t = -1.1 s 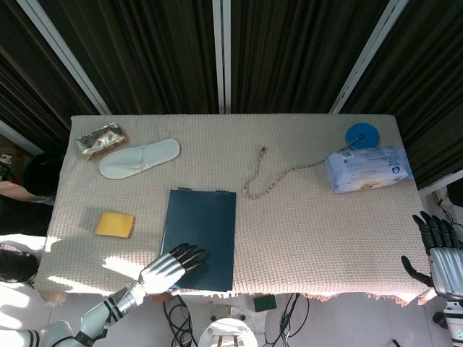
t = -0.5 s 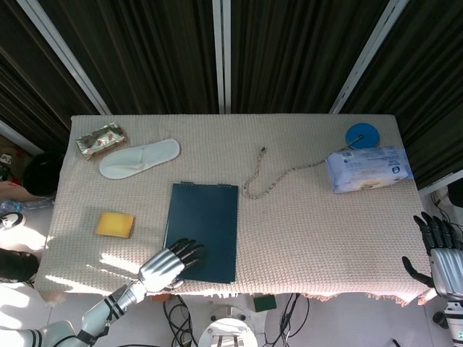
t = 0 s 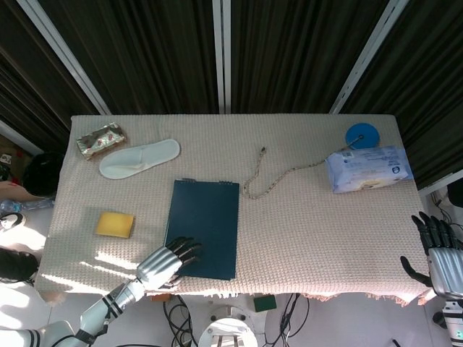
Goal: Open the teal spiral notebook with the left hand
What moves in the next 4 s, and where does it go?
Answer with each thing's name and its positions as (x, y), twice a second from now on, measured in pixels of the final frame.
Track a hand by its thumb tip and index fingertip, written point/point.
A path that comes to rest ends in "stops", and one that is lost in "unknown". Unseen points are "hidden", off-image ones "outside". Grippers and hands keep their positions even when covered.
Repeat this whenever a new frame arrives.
teal spiral notebook: (203, 228) (205, 220) (208, 210) (207, 214) (199, 232) (191, 247) (192, 237) (195, 205) (195, 205)
left robot hand: (182, 277)/(197, 258) (182, 262)/(193, 247) (180, 241)/(187, 231) (182, 242)/(191, 230) (174, 257)/(181, 244) (171, 246)/(177, 234) (187, 182)/(192, 168) (190, 127)/(187, 110) (209, 114)/(194, 87)
right robot hand: (402, 257)/(412, 216) (403, 257)/(413, 216) (403, 256)/(414, 215) (405, 256)/(416, 216) (406, 257)/(417, 216) (404, 257)/(415, 217) (408, 254)/(420, 215) (411, 251)/(424, 211) (409, 249)/(423, 210)

